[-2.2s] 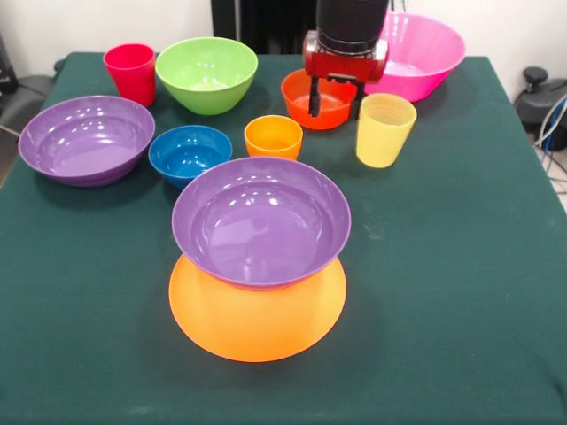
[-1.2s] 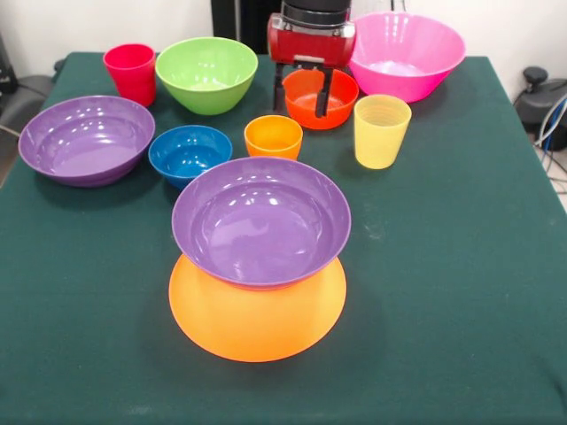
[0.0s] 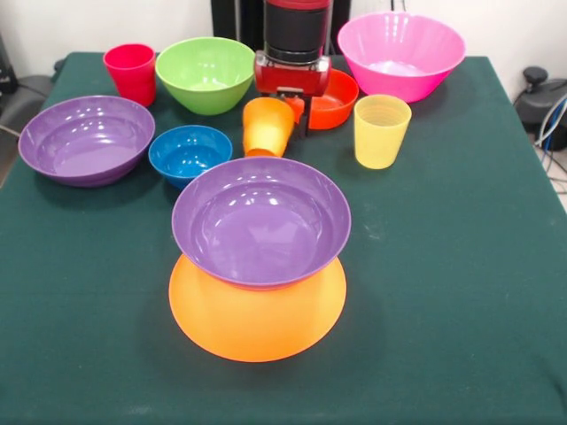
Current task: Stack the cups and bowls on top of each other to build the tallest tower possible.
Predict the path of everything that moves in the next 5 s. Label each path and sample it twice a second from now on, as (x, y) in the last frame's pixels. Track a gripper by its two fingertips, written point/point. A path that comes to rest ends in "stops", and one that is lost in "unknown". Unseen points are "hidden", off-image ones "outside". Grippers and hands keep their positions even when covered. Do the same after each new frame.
orange cup: (267, 129) (259, 129) (249, 128) (240, 122) (234, 123) (223, 130) (218, 129) (246, 117) (283, 106) (302, 105) (301, 91)
blue bowl: (190, 157) (190, 157) (189, 157) (188, 158) (185, 161) (170, 183) (153, 207) stops
gripper: (301, 136)/(274, 133) (302, 136)/(275, 134) (287, 131)/(259, 128) (268, 120)/(240, 115) (259, 125)/(229, 119) (237, 130)/(237, 130) (246, 133)/(246, 133) (277, 117)/(277, 117) (325, 107)/(325, 107) (336, 107)/(336, 107) (344, 89)/(344, 89)

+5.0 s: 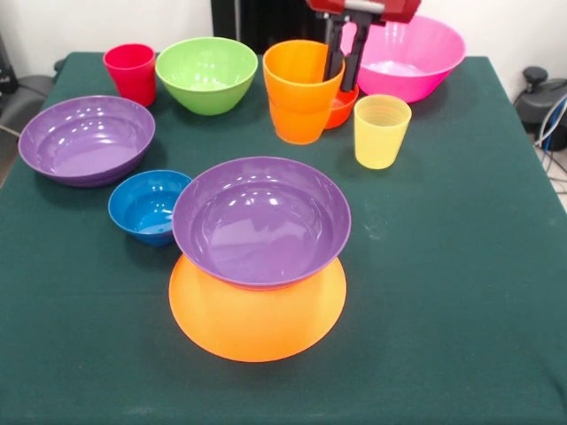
orange cup: (301, 89) (292, 83) (273, 102) (271, 125) (280, 147) (283, 183) (278, 191) (277, 177) (276, 176) (269, 179) (256, 185)
gripper: (344, 92)/(344, 92) (340, 77)/(340, 77) (318, 101)/(318, 101) (313, 122)/(313, 122) (330, 141)/(330, 141) (334, 185)/(334, 185) (325, 195)/(325, 195) (321, 181)/(321, 181) (321, 181)/(321, 181) (315, 184)/(315, 184) (298, 190)/(298, 190)

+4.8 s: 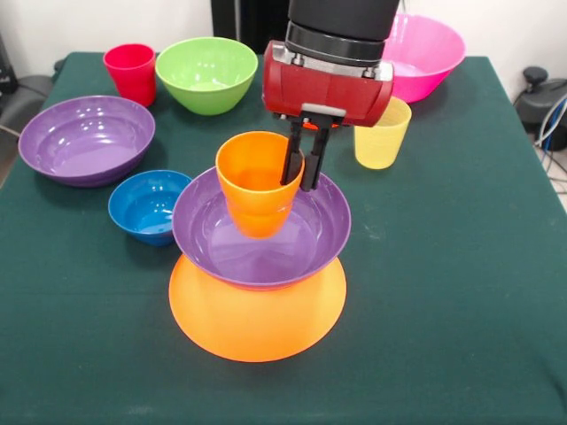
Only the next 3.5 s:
orange cup: (260, 182) (250, 189) (255, 191) (255, 193) (247, 198) (248, 198) (252, 205) (252, 205)
gripper: (302, 189)/(302, 189) (294, 194)/(294, 194) (299, 195)/(299, 195) (298, 195)/(298, 195) (289, 201)/(289, 201) (290, 200)/(290, 200) (301, 200)/(270, 196) (308, 198)/(267, 193)

